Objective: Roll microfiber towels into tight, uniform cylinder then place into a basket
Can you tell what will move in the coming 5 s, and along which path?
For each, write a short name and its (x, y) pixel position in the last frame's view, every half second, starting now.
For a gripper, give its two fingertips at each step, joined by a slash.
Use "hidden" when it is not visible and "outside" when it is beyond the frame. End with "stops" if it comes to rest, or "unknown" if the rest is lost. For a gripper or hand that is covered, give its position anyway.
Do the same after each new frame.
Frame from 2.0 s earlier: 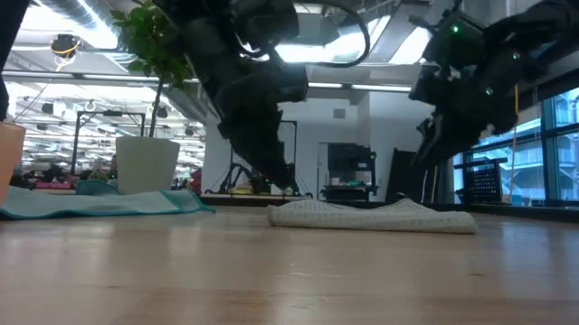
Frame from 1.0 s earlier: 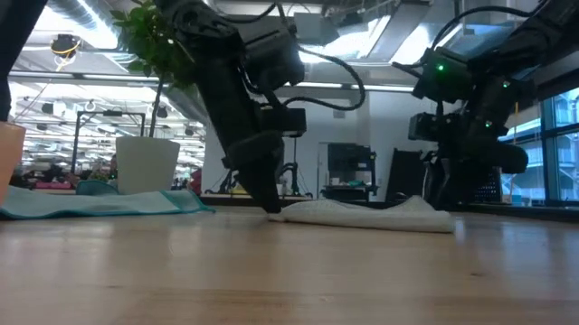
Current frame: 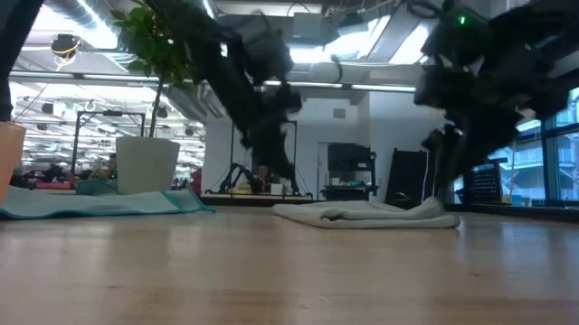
robot's left gripper: (292, 173)/(294, 174) (301, 200)/(302, 200) (295, 211)/(297, 212) (292, 177)/(292, 177) (292, 174)/(289, 176) (292, 174)/(290, 175) (297, 174)/(295, 174) (297, 199)/(292, 203) (295, 223)/(291, 229) (292, 228)/(291, 230) (292, 229)/(292, 229)
robot's right gripper: (447, 178)/(434, 184) (414, 203)/(408, 202) (427, 220)/(417, 221) (429, 168)/(417, 174) (432, 162)/(418, 170) (432, 162)/(418, 169) (436, 160)/(419, 167) (437, 165)/(420, 170) (431, 196)/(414, 198) (430, 225)/(414, 224) (433, 217)/(415, 219)

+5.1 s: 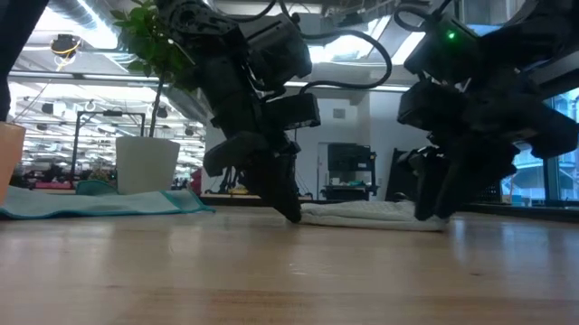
white microfiber towel: (370, 216) (371, 216) (371, 216) (369, 215) (363, 214) (363, 214) (356, 211) (337, 201) (325, 199) stops
robot's left gripper: (292, 229)/(292, 229) (292, 229)/(292, 229) (292, 229)/(292, 229) (291, 229)/(291, 229) (291, 229)/(291, 229) (283, 228)/(283, 228) (272, 206)/(272, 206) (266, 181)/(266, 181) (259, 184)/(259, 184) (266, 197)/(266, 197) (251, 192)/(251, 192)
robot's right gripper: (438, 217)/(419, 219) (424, 205)/(409, 208) (432, 206)/(410, 212) (434, 219)/(414, 223) (415, 238)/(406, 233) (424, 236)/(423, 236) (423, 214)/(423, 214) (392, 193)/(392, 194) (370, 183)/(370, 183) (368, 193)/(368, 193) (385, 189)/(385, 189)

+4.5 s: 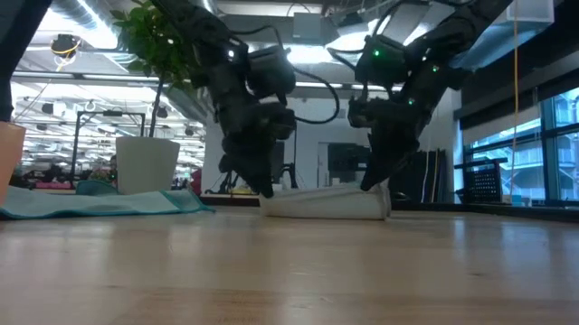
white microfiber towel: (327, 202) (326, 202) (326, 201) (328, 198) (336, 193) (375, 216) (375, 215) (369, 211) (360, 207) (357, 206) (356, 206)
robot's left gripper: (266, 197)/(266, 197) (251, 192)/(251, 192) (256, 192)/(256, 192) (245, 188)/(245, 188) (210, 184)/(210, 184) (179, 196)/(179, 196) (257, 167)/(255, 159) (296, 157)/(297, 150) (304, 161)/(308, 156) (312, 185)/(318, 181) (314, 195)/(320, 191)
robot's right gripper: (368, 193)/(368, 193) (385, 189)/(385, 189) (375, 188)/(375, 188) (386, 180)/(386, 180) (416, 172)/(416, 172) (437, 188)/(437, 188) (428, 189)/(428, 189) (404, 184)/(404, 184) (389, 184)/(389, 184) stops

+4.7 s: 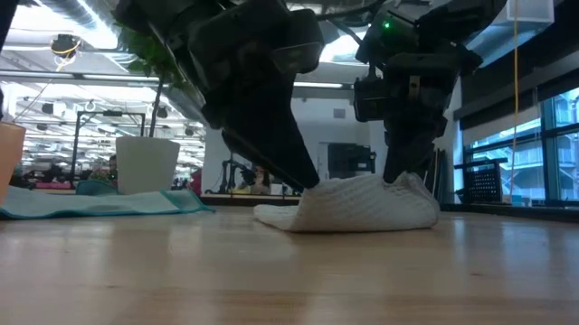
white microfiber towel: (356, 206) (355, 206) (354, 206) (353, 207) (347, 203) (344, 210) stops
robot's left gripper: (311, 184)/(316, 180) (313, 196)/(319, 195) (310, 215)/(312, 215) (297, 209)/(297, 209) (266, 195)/(266, 195) (271, 199)/(271, 199) (268, 209)/(268, 209) (269, 218)/(270, 218) (256, 192)/(262, 190) (293, 169)/(298, 164) (286, 218)/(291, 217)
robot's right gripper: (386, 182)/(386, 182) (385, 182)/(385, 182) (385, 182)/(385, 182) (417, 178)/(417, 178) (404, 184)/(404, 184) (390, 211)/(390, 211) (384, 220)/(384, 220) stops

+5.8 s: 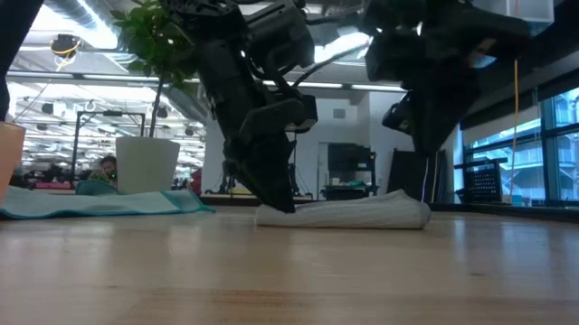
white microfiber towel: (343, 212) (343, 212) (342, 213) (340, 214) (341, 212) (347, 213) (353, 211) (356, 209) stops
robot's left gripper: (284, 220)/(288, 219) (283, 221)/(288, 220) (284, 221)/(289, 220) (288, 220)/(293, 219) (288, 220)/(293, 219) (288, 218)/(292, 217) (287, 194)/(290, 193) (293, 169)/(294, 168) (300, 180)/(301, 180) (306, 204)/(308, 206) (291, 211)/(291, 215)
robot's right gripper: (432, 152)/(424, 158) (418, 179)/(391, 181) (421, 221)/(396, 213) (410, 227)/(396, 219) (409, 226)/(407, 225) (417, 218)/(414, 218) (427, 209)/(424, 210) (422, 195)/(421, 197) (418, 194)/(416, 196) stops

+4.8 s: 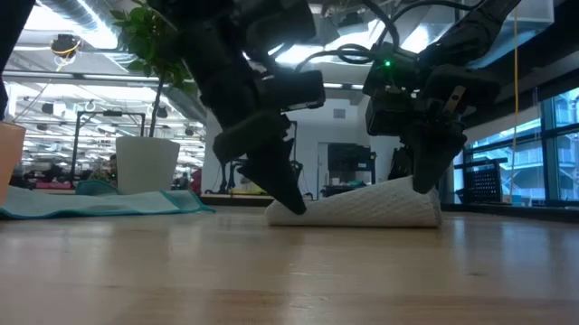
white microfiber towel: (360, 208) (360, 208) (354, 206) (353, 201) (361, 197) (371, 197) (379, 207) (385, 203) (387, 200) (387, 207) (387, 215)
robot's left gripper: (303, 206)/(303, 209) (284, 217)/(283, 223) (278, 221)/(278, 222) (280, 181)/(280, 181) (283, 168)/(283, 168) (285, 183)/(285, 183) (296, 213)/(296, 213) (292, 195)/(292, 195) (286, 179)/(286, 179) (274, 155)/(274, 155) (279, 200)/(279, 200)
robot's right gripper: (417, 193)/(415, 196) (416, 193)/(415, 195) (417, 193)/(415, 196) (426, 191)/(425, 193) (440, 182)/(440, 185) (455, 178)/(454, 182) (467, 202)/(467, 205) (481, 194)/(481, 198) (464, 199)/(464, 202) (491, 172)/(491, 176) (478, 212)/(479, 216)

